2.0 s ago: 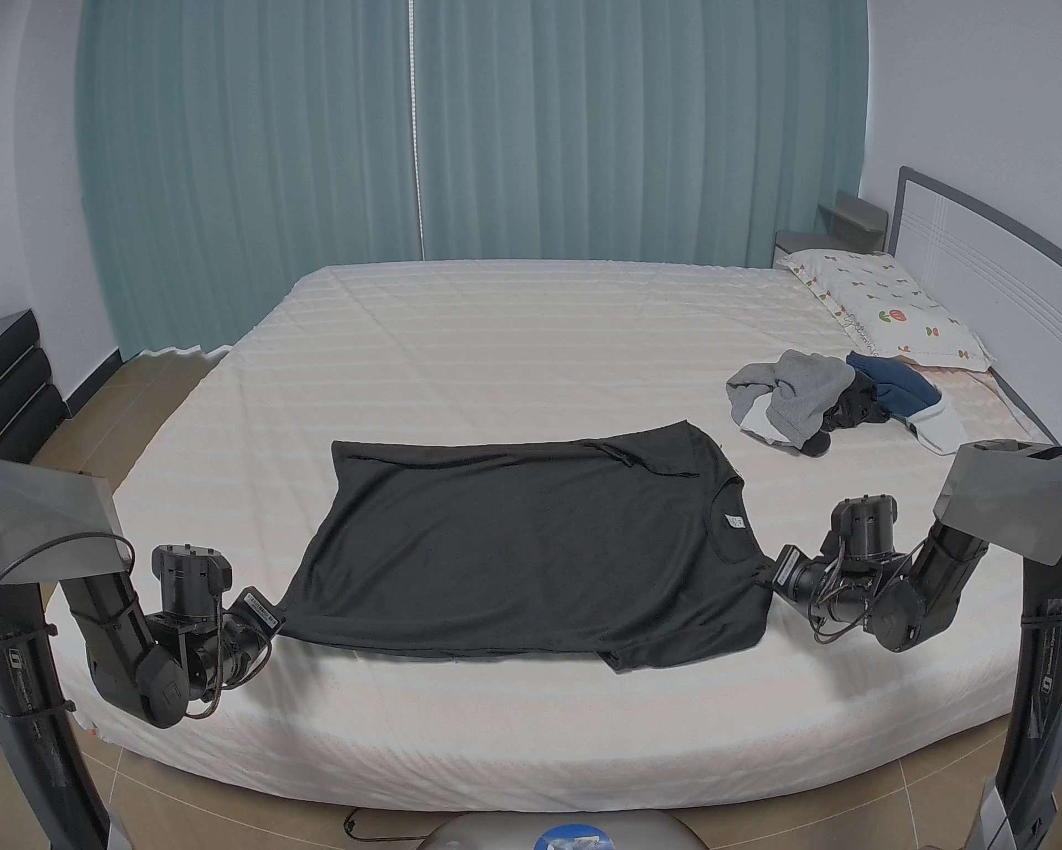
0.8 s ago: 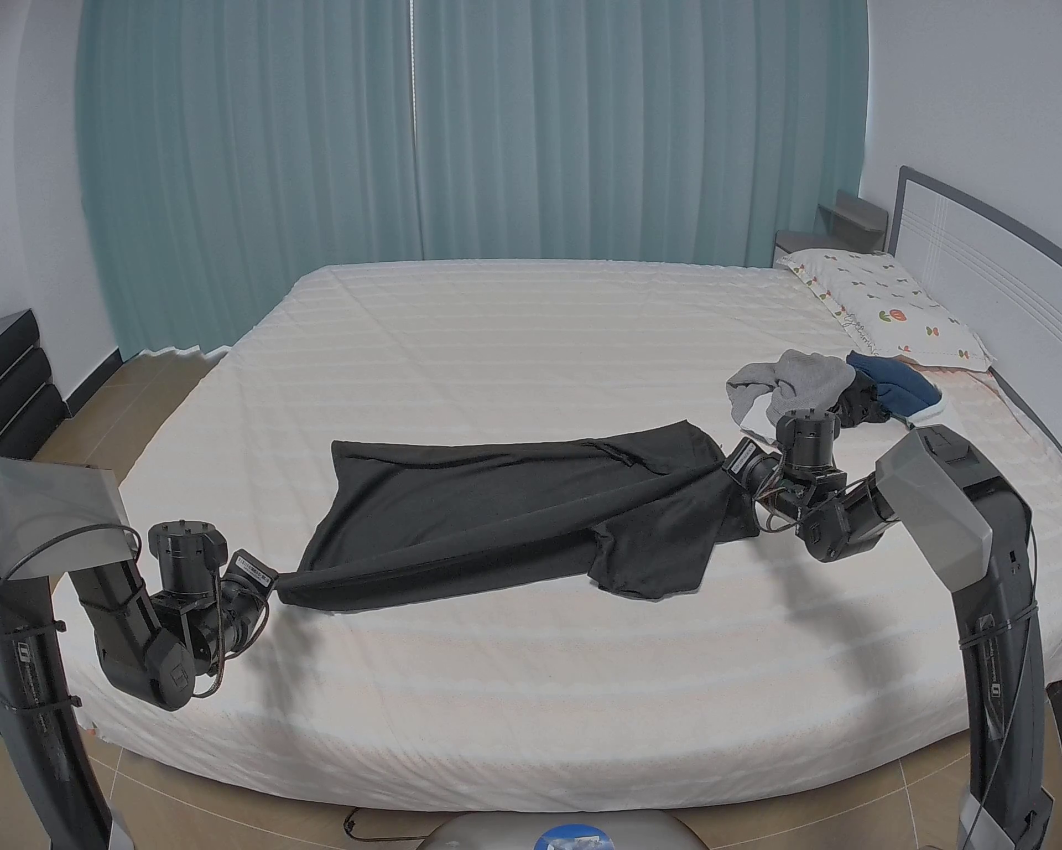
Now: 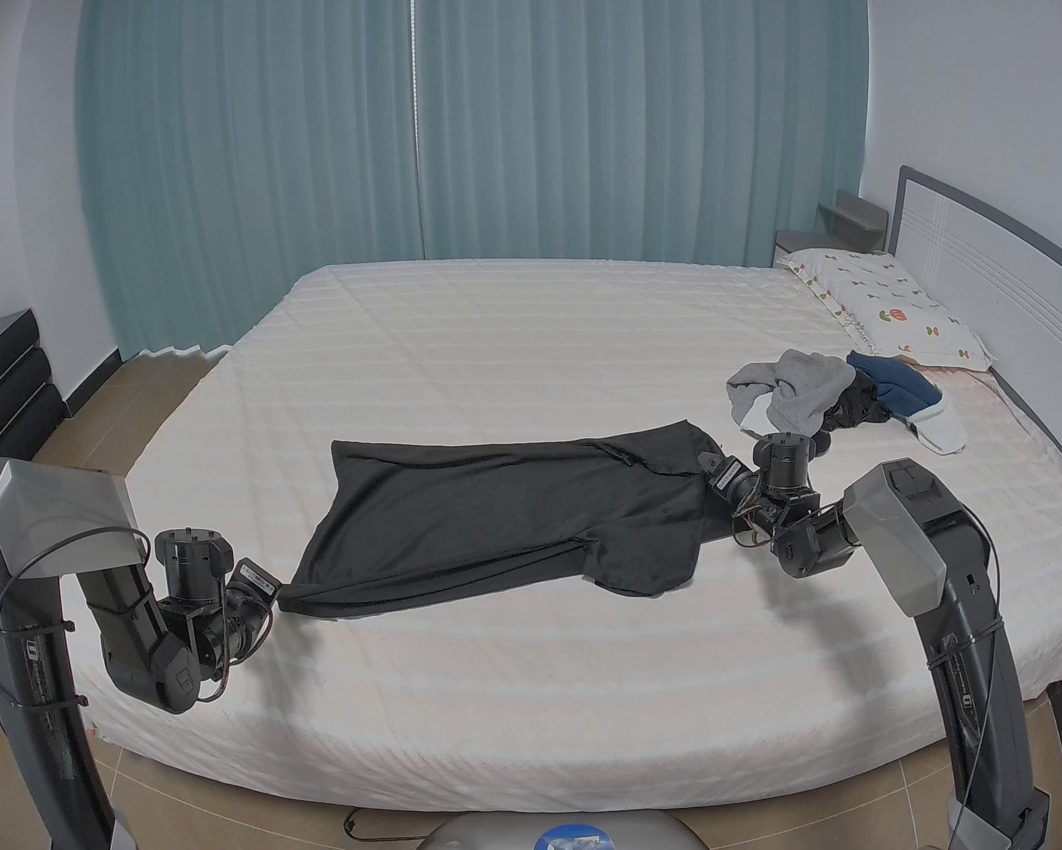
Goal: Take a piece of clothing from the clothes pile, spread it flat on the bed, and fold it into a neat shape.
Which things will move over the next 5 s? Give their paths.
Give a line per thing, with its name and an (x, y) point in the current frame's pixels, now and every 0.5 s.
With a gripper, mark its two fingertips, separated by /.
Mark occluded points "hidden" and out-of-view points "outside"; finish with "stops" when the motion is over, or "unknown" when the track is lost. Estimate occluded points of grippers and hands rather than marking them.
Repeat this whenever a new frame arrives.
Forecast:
black T-shirt: (521, 516) (521, 516) (524, 518) (529, 520) (534, 523) (548, 558) (560, 591) (558, 605) (553, 606) (550, 606) (538, 605)
robot's left gripper: (267, 592)/(269, 588) (267, 594)/(269, 591) (265, 601)/(267, 598) (265, 602)/(267, 598) (263, 609)/(265, 606) (272, 646)/(275, 644) (276, 700)/(280, 699) (267, 713)/(285, 707) (241, 687)/(305, 660) (258, 680)/(313, 640) (277, 687)/(327, 641)
robot's right gripper: (708, 451)/(749, 488) (708, 501)/(751, 539) (659, 534)/(708, 568) (668, 553)/(678, 559) (722, 588)/(725, 590) (782, 673)/(785, 674) (805, 738)/(808, 738) (794, 745)/(818, 746) (762, 656)/(812, 677) (728, 583)/(766, 631) (749, 562)/(773, 619)

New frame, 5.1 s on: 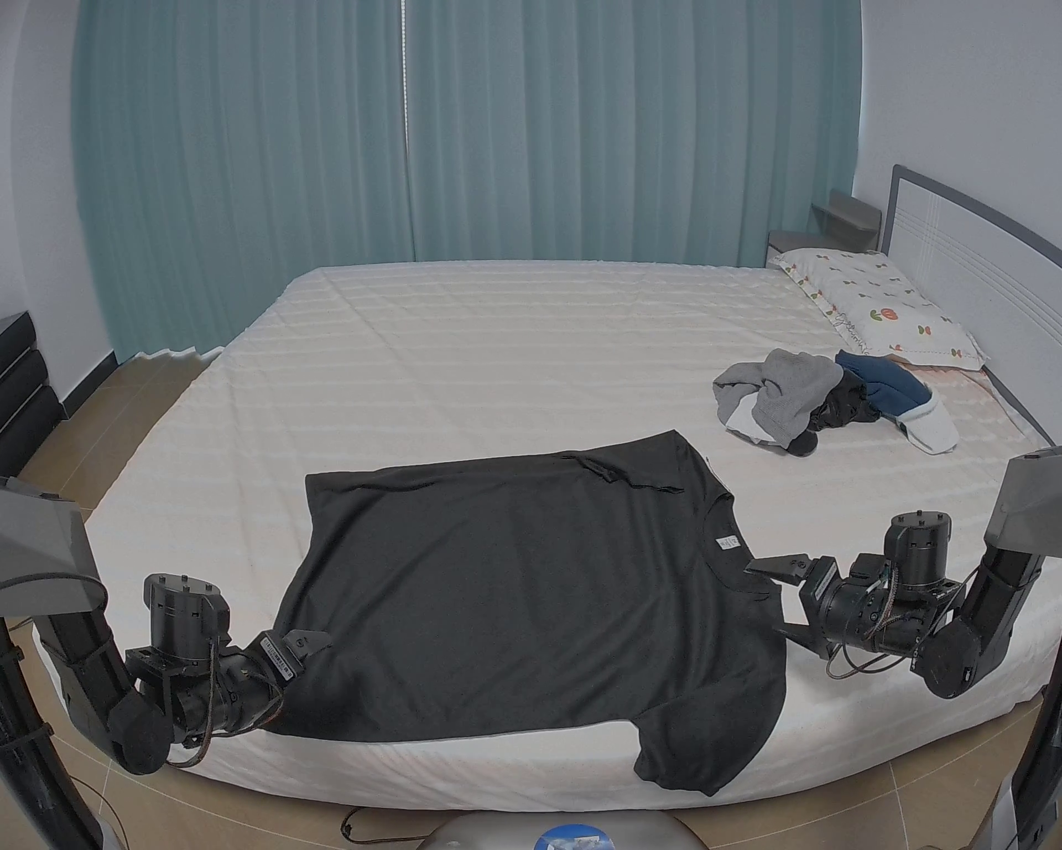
black T-shirt: (536, 604) (537, 608) (538, 613) (563, 627) (584, 641) stops
robot's left gripper: (277, 688)/(328, 642) (275, 686)/(326, 639) (267, 679)/(315, 630) (271, 678)/(318, 629) (267, 664)/(312, 614) (268, 592)/(311, 538) (296, 525)/(340, 475) (319, 528)/(359, 480) (333, 533)/(370, 490) (341, 498)/(343, 496) (334, 498)/(336, 496)
robot's right gripper: (759, 557)/(782, 615) (762, 560)/(785, 617) (762, 560)/(785, 617) (760, 560)/(783, 618) (753, 564)/(777, 621) (749, 572)/(773, 629) (744, 580)/(768, 634) (735, 597)/(759, 648) stops

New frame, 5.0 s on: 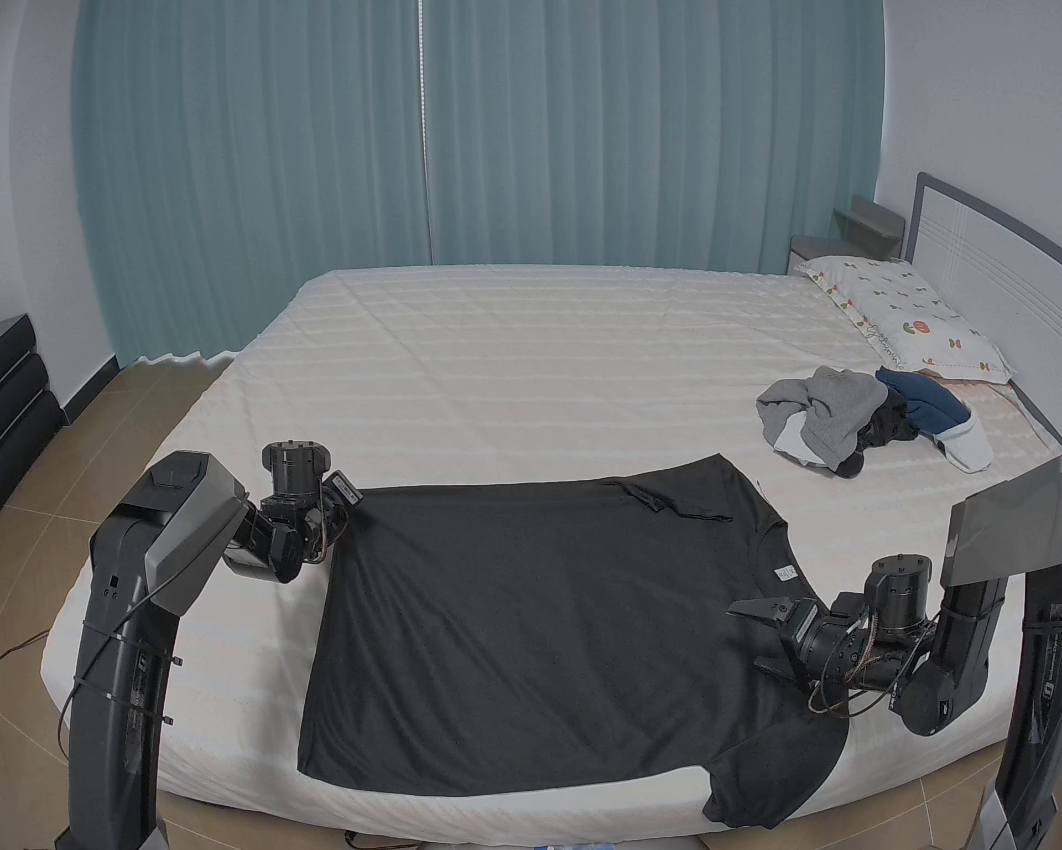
black T-shirt: (579, 641) (578, 640) (577, 638) (577, 636) (575, 605) (574, 594) (545, 593) (533, 598) stops
robot's left gripper: (334, 498)/(336, 496) (329, 490)/(331, 487) (300, 514)/(342, 471) (280, 581)/(322, 533) (284, 687)/(330, 637) (294, 702)/(337, 649) (290, 707)/(334, 654) (261, 738)/(307, 688) (258, 716)/(299, 663) (255, 723)/(295, 672) (269, 699)/(272, 696)
robot's right gripper: (734, 602)/(759, 653) (735, 600)/(759, 651) (758, 568)/(777, 622) (768, 559)/(786, 614) stops

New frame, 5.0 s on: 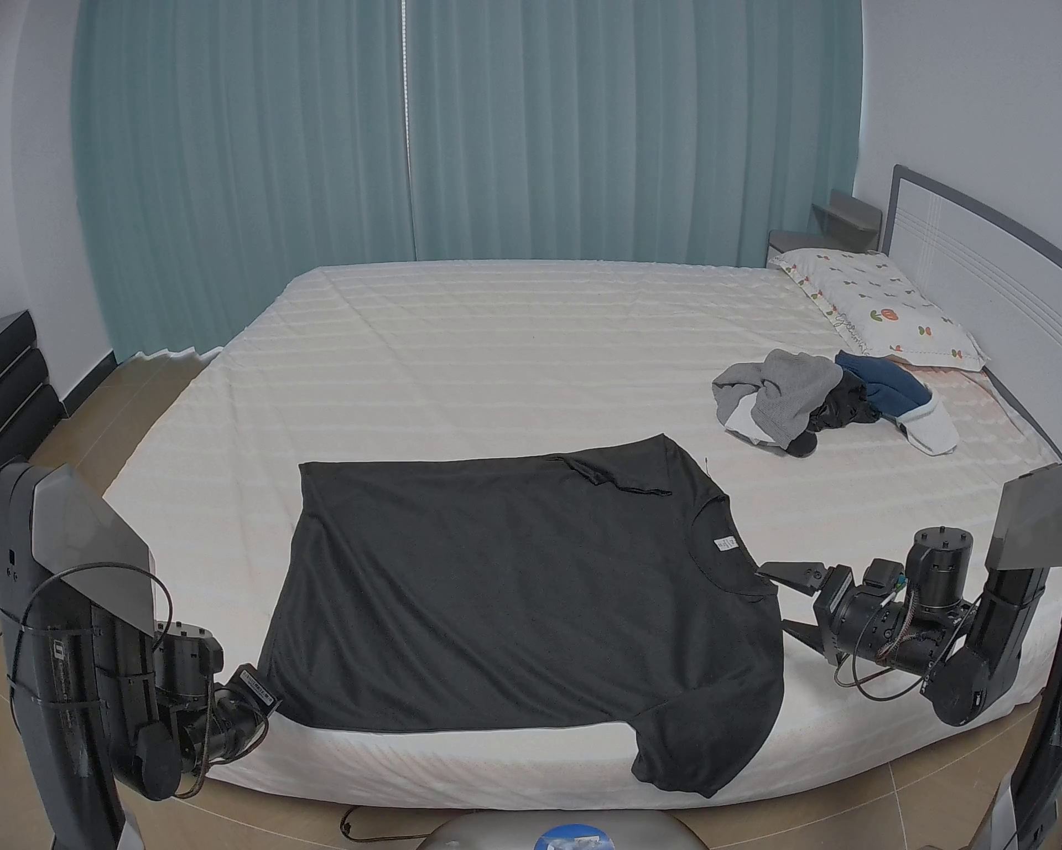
black T-shirt: (531, 601) (530, 601) (529, 601) (528, 601) (530, 605) (533, 608) (537, 609) (540, 610) (550, 612) (568, 624) (569, 634)
robot's left gripper: (269, 699)/(272, 696) (257, 714)/(259, 711) (254, 715)/(256, 712) (254, 713)/(256, 710) (255, 714)/(258, 711) (255, 723)/(258, 720) (232, 732)/(274, 684) (219, 705)/(257, 652) (218, 703)/(254, 649) (227, 701)/(260, 644) (233, 703)/(265, 645)
robot's right gripper: (765, 563)/(786, 615) (767, 607)/(803, 639) (753, 651)/(801, 675) (754, 670)/(781, 683) (784, 701)/(787, 702) (795, 703)/(798, 704) (767, 682)/(826, 692) (770, 652)/(827, 669) (769, 638)/(824, 660) (751, 603)/(799, 644) (701, 512)/(746, 562)

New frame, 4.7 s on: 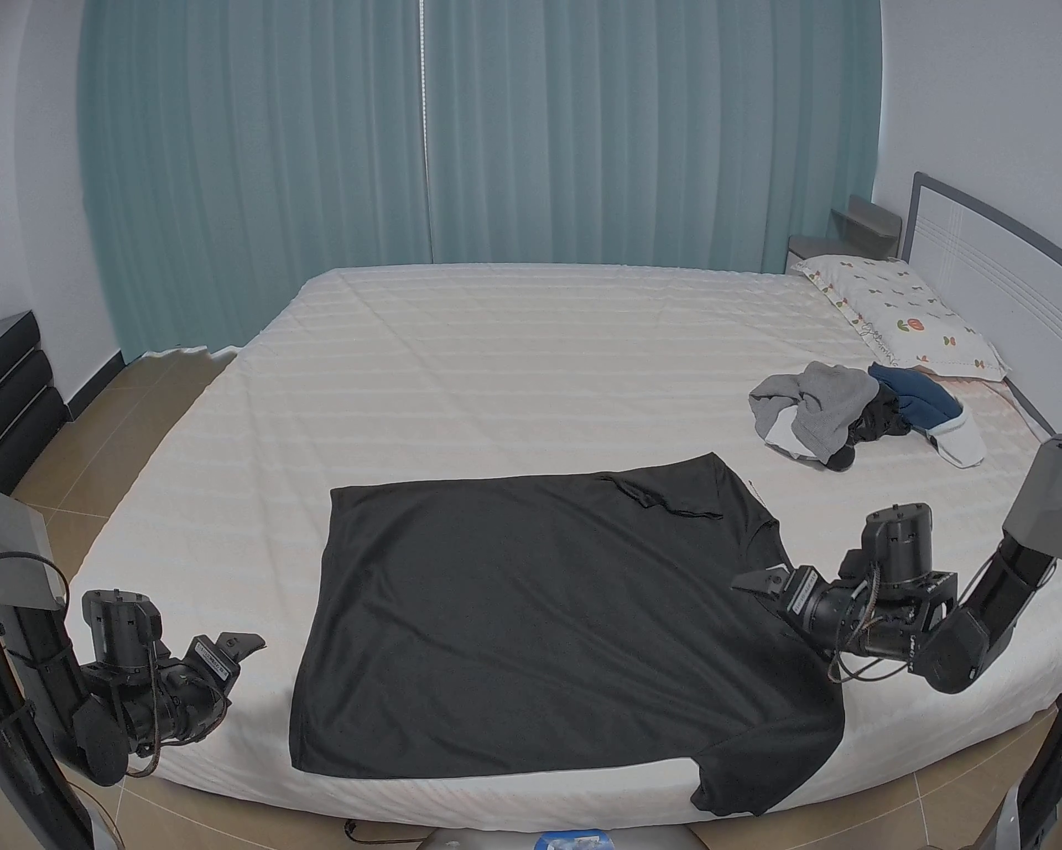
robot's left gripper: (228, 700)/(260, 643) (240, 705)/(270, 646) (244, 709)/(273, 650) (245, 712)/(275, 654) (246, 714)/(276, 655) (246, 715)/(276, 656) (246, 712)/(276, 654) (245, 661)/(275, 602) (275, 560)/(311, 501) (306, 488)/(341, 435) (324, 514)/(358, 466)
robot's right gripper: (734, 566)/(779, 613) (684, 498)/(729, 547) (677, 489)/(723, 531) (669, 471)/(712, 511) (672, 392)/(708, 427) (685, 428)/(726, 457) (728, 443)/(770, 475) (740, 445)/(779, 482) (739, 452)/(779, 491) (732, 457)/(772, 500) (734, 449)/(772, 492)

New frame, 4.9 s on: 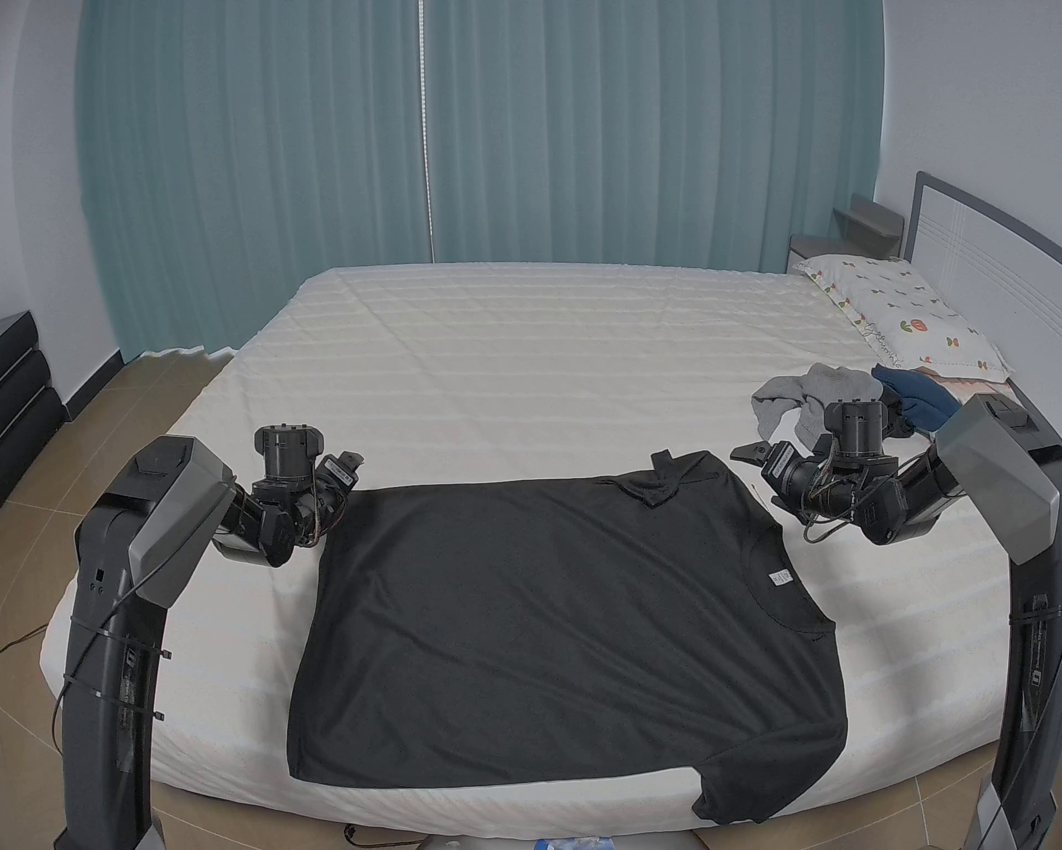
robot's left gripper: (322, 511)/(357, 463) (336, 497)/(346, 483) (327, 474)/(329, 471) (325, 477)/(327, 474) (308, 505)/(344, 459) (304, 527)/(334, 475) (302, 526)/(332, 473) (302, 526)/(332, 472) (303, 529)/(334, 477) (300, 530)/(331, 476) (297, 526)/(328, 470)
robot's right gripper: (735, 448)/(774, 492) (734, 454)/(772, 497) (728, 461)/(766, 504) (731, 456)/(769, 498) (725, 450)/(764, 491) (647, 452)/(695, 491) (628, 475)/(674, 511) (621, 464)/(663, 495) (640, 422)/(679, 454) (651, 413)/(693, 447) (679, 444)/(725, 480)

